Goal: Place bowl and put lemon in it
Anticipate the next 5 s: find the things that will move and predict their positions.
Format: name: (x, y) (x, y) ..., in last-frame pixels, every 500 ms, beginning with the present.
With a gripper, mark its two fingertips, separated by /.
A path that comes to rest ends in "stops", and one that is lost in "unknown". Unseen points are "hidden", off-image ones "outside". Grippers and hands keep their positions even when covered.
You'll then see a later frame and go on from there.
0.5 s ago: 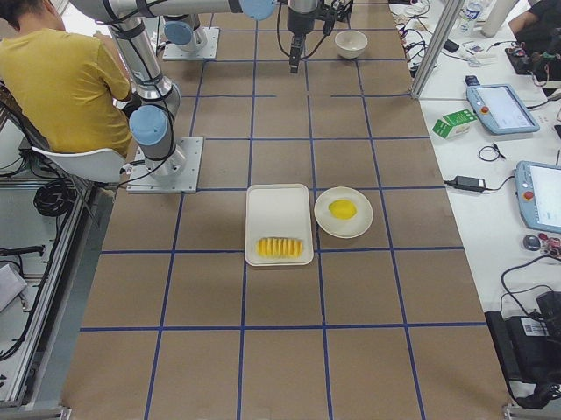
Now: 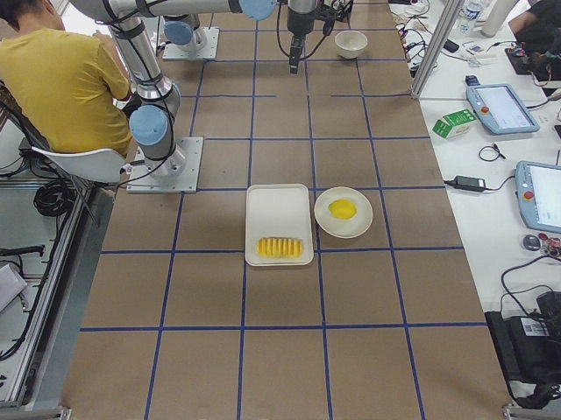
white bowl: (351, 44) hidden hidden hidden (350, 44) (348, 43) (346, 43) (336, 54) (324, 70) (313, 84) (313, 84)
yellow lemon: (343, 209) (343, 209) (343, 209) (343, 209) (342, 209) (341, 209) (340, 209) (337, 185) (334, 152) (330, 121) (327, 104)
left gripper: (294, 73)/(295, 69) (311, 111)/(313, 106) (328, 149)/(330, 144) (340, 189)/(341, 180) (345, 211)/(345, 200) (342, 212)/(343, 202) (340, 214)/(341, 204) (337, 189)/(338, 180) (333, 156)/(335, 148) (329, 124)/(331, 116) (326, 107)/(327, 99)
right gripper: (342, 22)/(342, 18) (345, 26)/(345, 21) (347, 30)/(347, 25) (348, 37)/(349, 32) (348, 40)/(349, 36) (346, 39)/(346, 35) (343, 37)/(344, 34) (334, 46)/(335, 42) (322, 57)/(323, 53) (312, 67)/(313, 63) (324, 49)/(325, 44)

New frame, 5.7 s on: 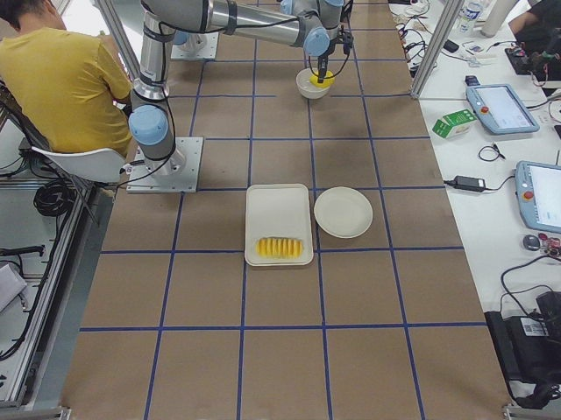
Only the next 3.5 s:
left gripper: (321, 83)/(322, 75) (317, 84)/(318, 77) (313, 85)/(314, 78) (314, 82)/(315, 75) (315, 80)/(316, 73) (313, 79)/(314, 72) (306, 80)/(307, 74) (302, 81)/(303, 74)

